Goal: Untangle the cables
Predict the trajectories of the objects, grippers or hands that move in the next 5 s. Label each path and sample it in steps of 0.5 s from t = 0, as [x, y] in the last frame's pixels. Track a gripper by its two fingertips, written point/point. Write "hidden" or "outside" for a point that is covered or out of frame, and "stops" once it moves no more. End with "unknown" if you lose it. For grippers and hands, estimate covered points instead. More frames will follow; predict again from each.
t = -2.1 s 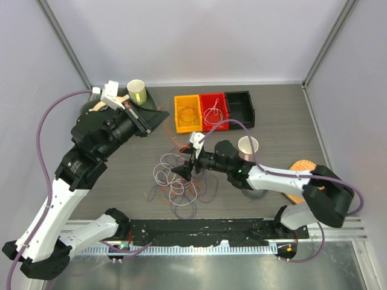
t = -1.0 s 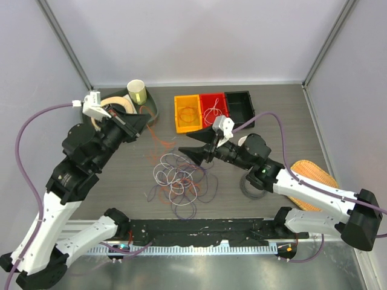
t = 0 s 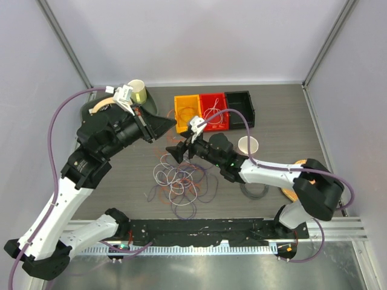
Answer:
thin orange cable: [170, 138] [176, 140] [181, 143] [207, 124] [234, 105] [243, 103] [246, 104] [244, 105] [241, 106] [237, 107] [237, 105]
robot's left gripper: [175, 120]/[176, 120] [176, 121]/[176, 121] [153, 128]/[166, 126] [147, 154]/[167, 147] [149, 165]/[169, 159] [150, 164]/[170, 159] [151, 165]/[171, 159] [152, 166]/[172, 161] stops
robot's right gripper: [167, 148]/[180, 134] [161, 144]/[171, 131] [180, 133]/[180, 133] [226, 94]/[226, 94] [243, 88]/[243, 88] [251, 91]/[251, 91] [260, 92]/[260, 92] [251, 95]/[251, 95] [244, 88]/[244, 88] [243, 93]/[244, 93] [237, 98]/[247, 96]

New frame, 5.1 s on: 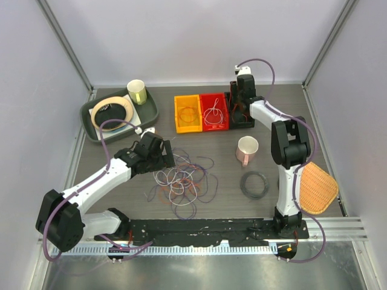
robot's left gripper: [153, 168]/[174, 163] [154, 168]/[174, 163] [153, 168]/[174, 163] [156, 168]/[176, 164] [155, 174]/[173, 167] [154, 175]/[172, 167] [155, 175]/[173, 167] [154, 175]/[172, 166] [155, 170]/[173, 162] [154, 164]/[173, 156] [150, 161]/[169, 153]
robot's right gripper: [236, 96]/[248, 95] [242, 101]/[258, 98] [255, 108]/[270, 101] [246, 100]/[267, 96] [207, 158]/[226, 150] [208, 149]/[228, 144] [202, 159]/[219, 149] [190, 171]/[203, 156] [224, 108]/[244, 111] [232, 100]/[245, 104] [234, 104]/[245, 108]

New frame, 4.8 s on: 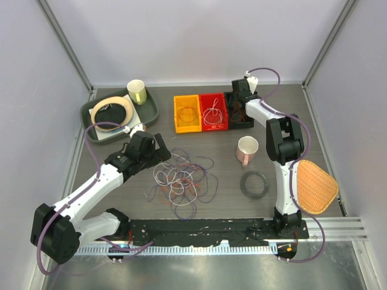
thin orange cable: [238, 109] [238, 109] [238, 109] [210, 91] [184, 77] [187, 109] hidden hidden [187, 114] stops
robot's left gripper: [151, 162]/[169, 154] [149, 161]/[168, 153] [147, 162]/[166, 153] [146, 161]/[165, 153] [142, 162]/[161, 153] [138, 165]/[158, 156] [137, 169]/[156, 158] [136, 171]/[155, 160] [138, 173]/[157, 162] [151, 178]/[169, 170] [153, 181]/[170, 173]
robot's right gripper: [234, 104]/[245, 108] [235, 108]/[242, 111] [238, 108]/[238, 108] [228, 66]/[228, 66] [187, 80]/[187, 80] [186, 105]/[186, 105] [183, 108]/[183, 108] [185, 114]/[188, 114] [179, 106]/[192, 104] [185, 164]/[192, 152] [182, 166]/[188, 155]

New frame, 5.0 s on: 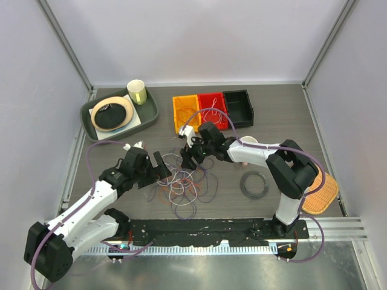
thin purple cable: [186, 169] [186, 169] [186, 163] [187, 157] [180, 146] [172, 131] [168, 125] [164, 125] [161, 124] [167, 126] [190, 105]
robot's left gripper: [153, 181]/[170, 173] [153, 181]/[171, 173] [162, 174]/[178, 168] [171, 159]/[183, 155] [168, 132]/[169, 132] [166, 104]/[166, 104] [158, 92]/[158, 92] [152, 91]/[152, 91] [144, 93]/[144, 93] [137, 114]/[139, 113] [157, 154]/[173, 146]
robot's right gripper: [182, 166]/[188, 156] [184, 162]/[184, 162] [179, 136]/[179, 135] [186, 134]/[186, 134] [205, 150]/[219, 141] [190, 165]/[197, 146] [177, 156]/[185, 141] [185, 163]/[195, 152] [178, 150]/[180, 149] [180, 146]/[180, 146] [194, 109]/[194, 109]

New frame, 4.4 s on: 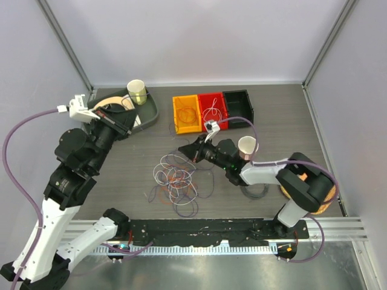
thin purple cable: [164, 128] [187, 107] [210, 85] [213, 90] [227, 84] [241, 78] [242, 75] [241, 74] [241, 75] [240, 75] [242, 82]
robot's left gripper: [137, 109]/[138, 108] [155, 152]/[171, 144] [162, 164]/[177, 157] [180, 162]/[192, 158] [193, 164]/[193, 164] [159, 172]/[159, 172] [157, 176]/[157, 176] [159, 168]/[171, 164] [157, 168]/[176, 163] stops
robot's right gripper: [179, 148]/[180, 148] [192, 115]/[193, 115] [217, 59]/[218, 59] [210, 64]/[211, 64] [222, 64]/[222, 64] [254, 57]/[255, 57] [258, 49]/[258, 49] [257, 53]/[257, 53] [255, 57]/[256, 57] [251, 56]/[251, 56] [254, 72]/[254, 72]

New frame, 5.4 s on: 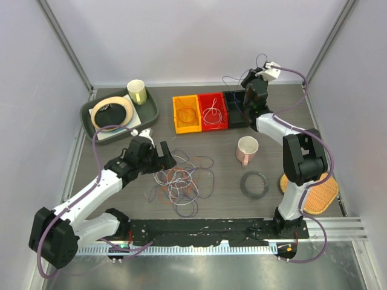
thin purple cable: [242, 85] [246, 90] [250, 94] [249, 89] [249, 84] [230, 95] [211, 107] [212, 115] [214, 120] [205, 122] [185, 123]
robot's left gripper: [157, 167]/[175, 162] [156, 166]/[174, 162] [155, 166]/[174, 162] [156, 167]/[175, 163] [158, 163]/[177, 159] [183, 101]/[200, 110] [194, 112]/[207, 127] [200, 115]/[210, 130] [215, 124]/[216, 126] [204, 124]/[204, 125] [179, 122]/[179, 122]
robot's right gripper: [252, 70]/[252, 70] [245, 69]/[245, 70] [261, 88]/[261, 88] [261, 75]/[262, 75] [251, 68]/[251, 68] [233, 63]/[233, 63] [206, 98]/[207, 98] [197, 112]/[197, 111] [202, 108]/[202, 108] [214, 108]/[219, 106] [208, 150]/[220, 134]

